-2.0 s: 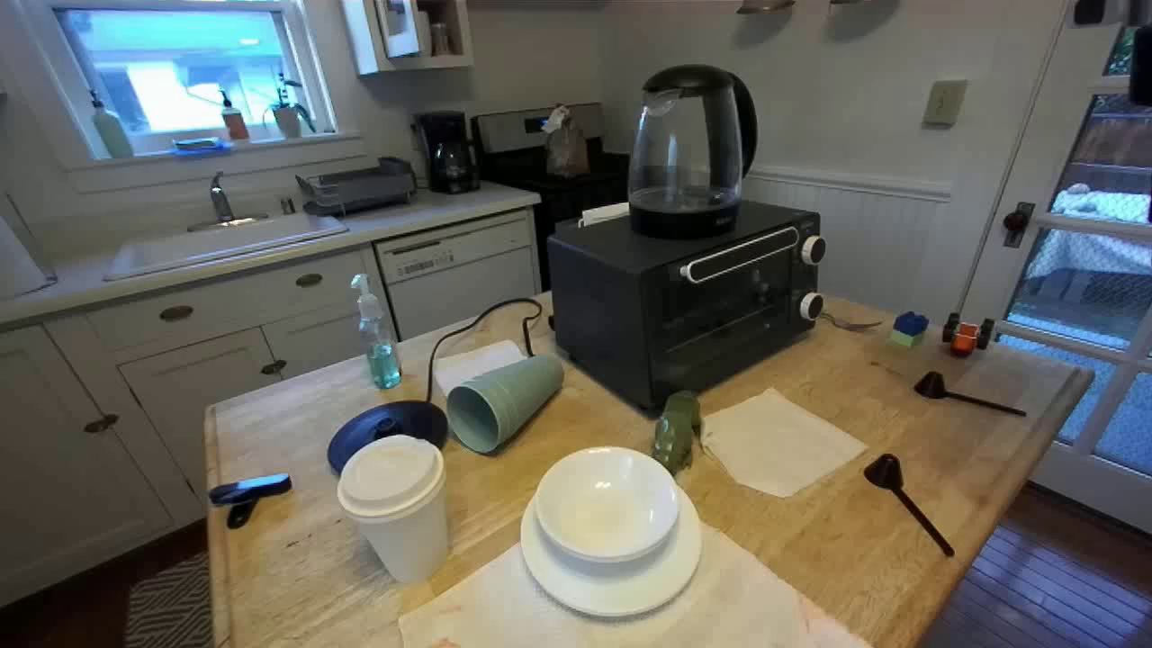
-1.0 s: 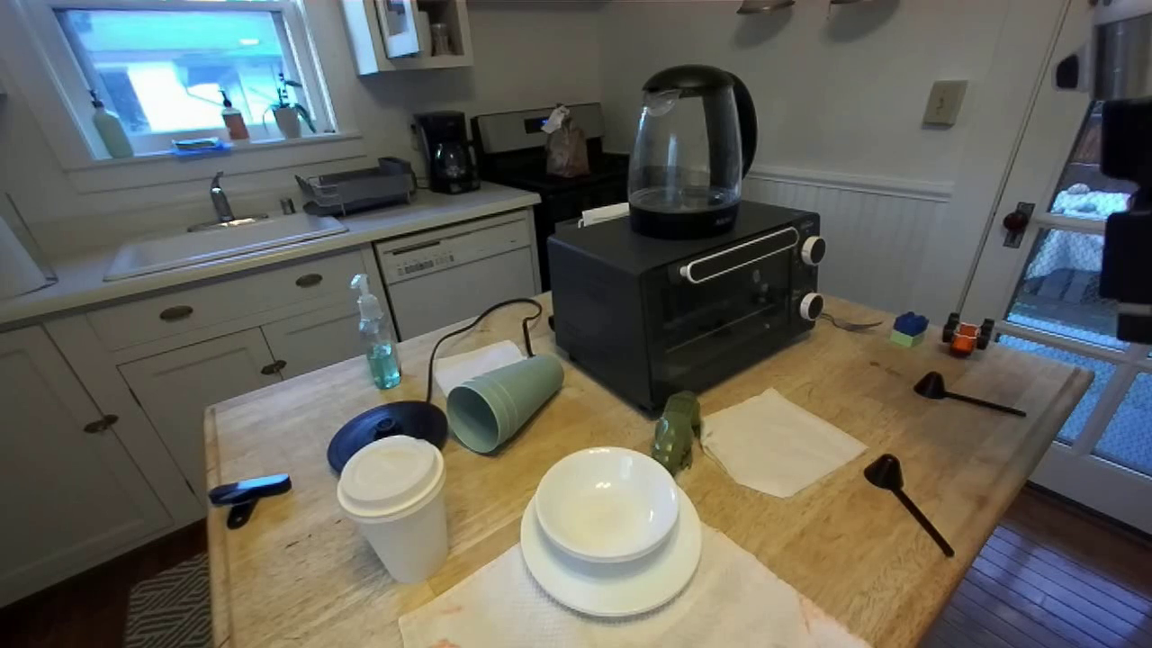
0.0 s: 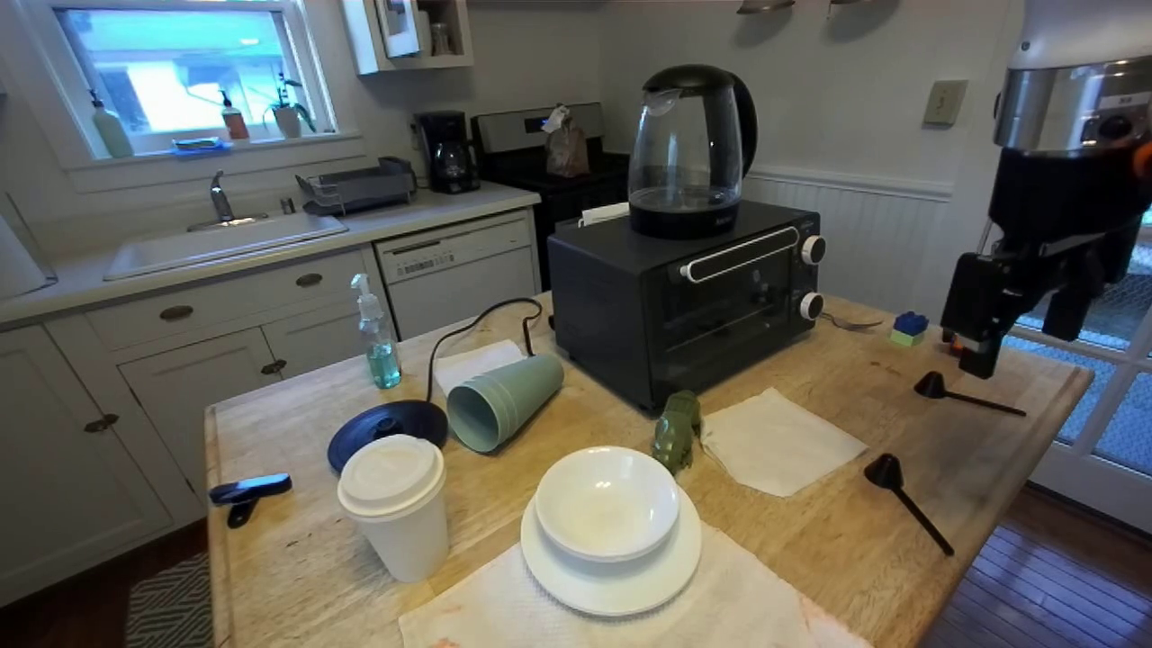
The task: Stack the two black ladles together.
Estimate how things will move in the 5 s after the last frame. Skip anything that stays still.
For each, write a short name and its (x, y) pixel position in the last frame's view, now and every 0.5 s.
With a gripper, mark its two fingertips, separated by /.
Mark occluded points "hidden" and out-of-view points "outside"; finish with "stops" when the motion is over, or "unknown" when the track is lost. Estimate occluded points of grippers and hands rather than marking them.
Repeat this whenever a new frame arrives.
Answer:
gripper: (1056, 340)/(977, 373) (1014, 402)/(926, 417) (1010, 466)/(921, 481) (974, 504)/(886, 505) (945, 524)/(892, 521) (905, 519)/(897, 519) (906, 518)/(901, 517) (921, 506)/(876, 503) (924, 465)/(846, 460) (941, 473)/(865, 477) (943, 488)/(885, 494)

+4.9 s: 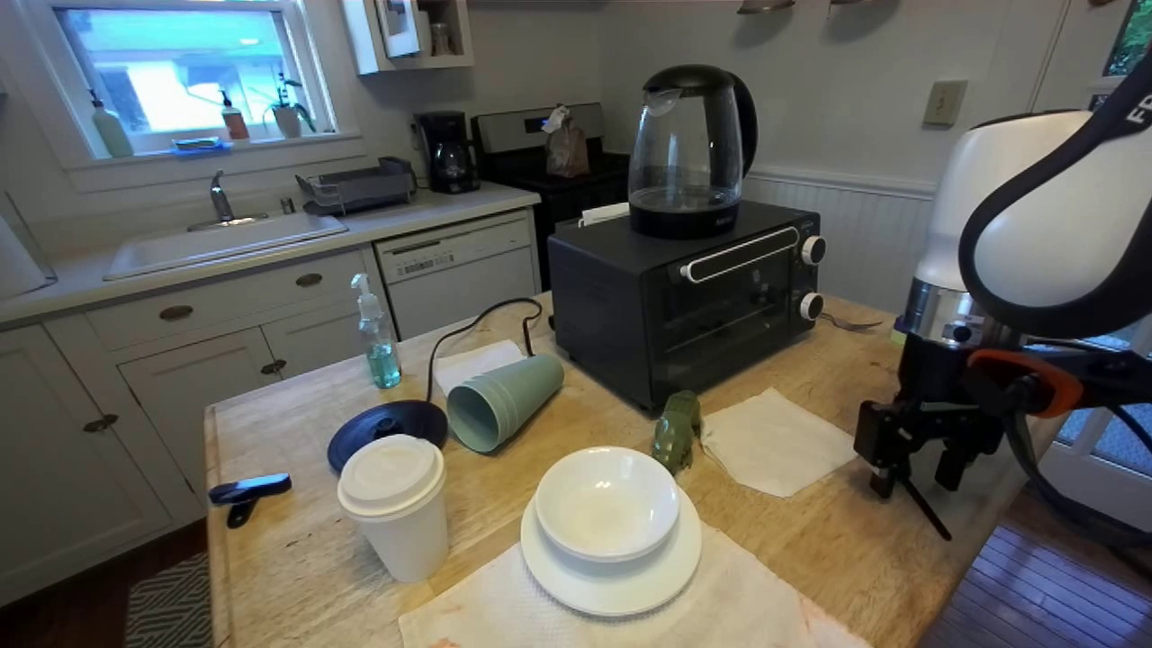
black ladle: (909, 486) (912, 486) (914, 486) (921, 473) (936, 436) (951, 398) (966, 387) (979, 386) (980, 380) (969, 377) (968, 387)
gripper: (944, 485)/(881, 492) (929, 488)/(896, 492) (923, 486)/(903, 488) (919, 483)/(912, 484) (940, 434)/(934, 435) (956, 384)/(950, 385) (965, 389)/(959, 390) (980, 383)/(976, 385) (981, 380)/(978, 381) (966, 378)/(963, 380) (965, 387)/(962, 389)

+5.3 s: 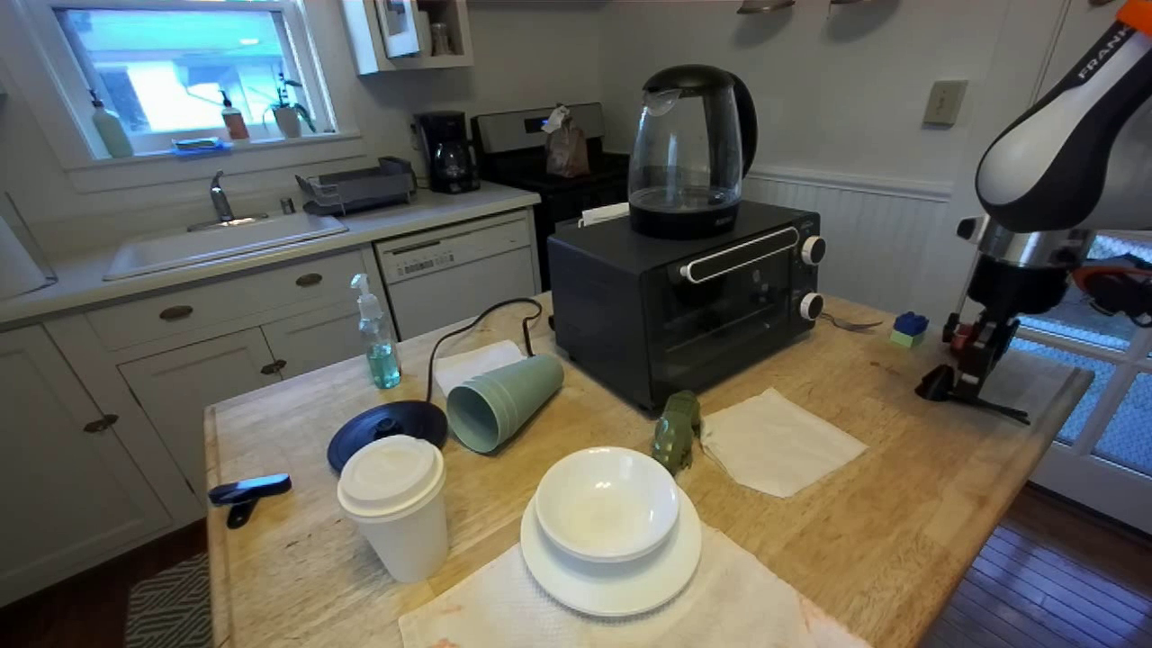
black ladle: (970, 394) (964, 403) (958, 411) (948, 412) (931, 410) (922, 406) (925, 400) (930, 400) (935, 400) stops
black ladle: (961, 396) (960, 400) (958, 404) (953, 408) (942, 408) (936, 404) (933, 400) (932, 400) (935, 401) stops
gripper: (967, 395)/(965, 397) (966, 405)/(964, 407) (959, 414)/(955, 415) (948, 413)/(943, 414) (930, 410)/(923, 410) (924, 406)/(917, 405) (926, 399)/(920, 400) (928, 398)/(924, 399) (931, 401)/(927, 403) (939, 400)/(937, 401) (943, 399)/(941, 400)

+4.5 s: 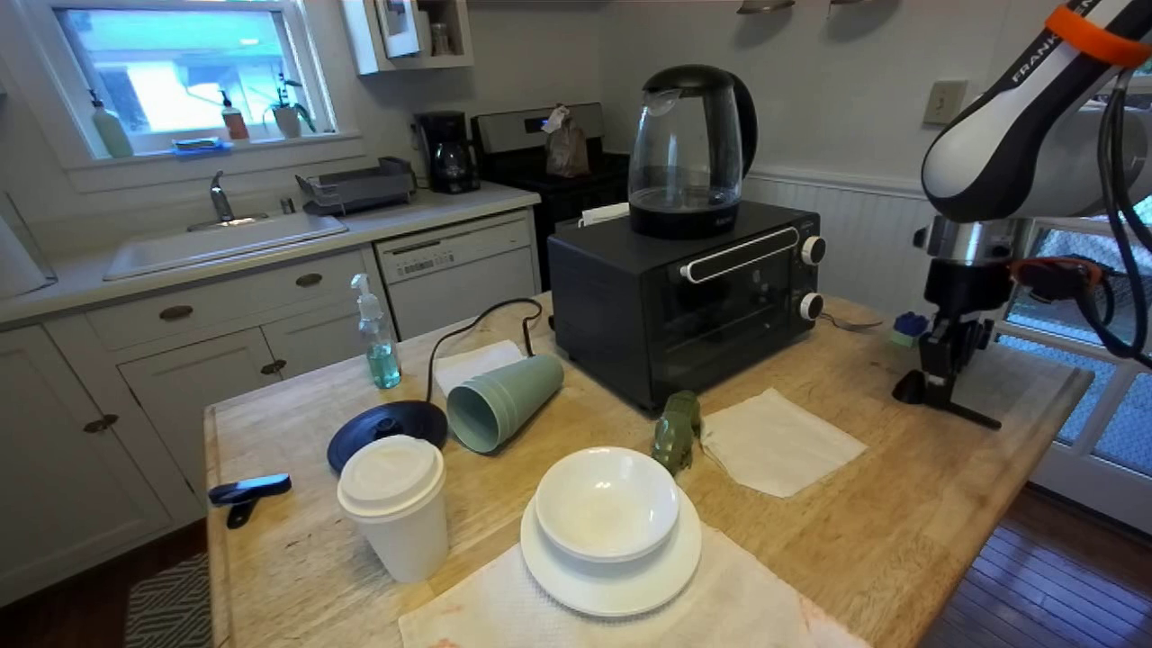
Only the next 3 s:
gripper: (940, 399)/(937, 401) (944, 399)/(941, 401) (945, 401)/(943, 403) (946, 402)/(944, 404) (951, 393)/(940, 404) (947, 334)/(925, 350) (978, 287)/(951, 301)

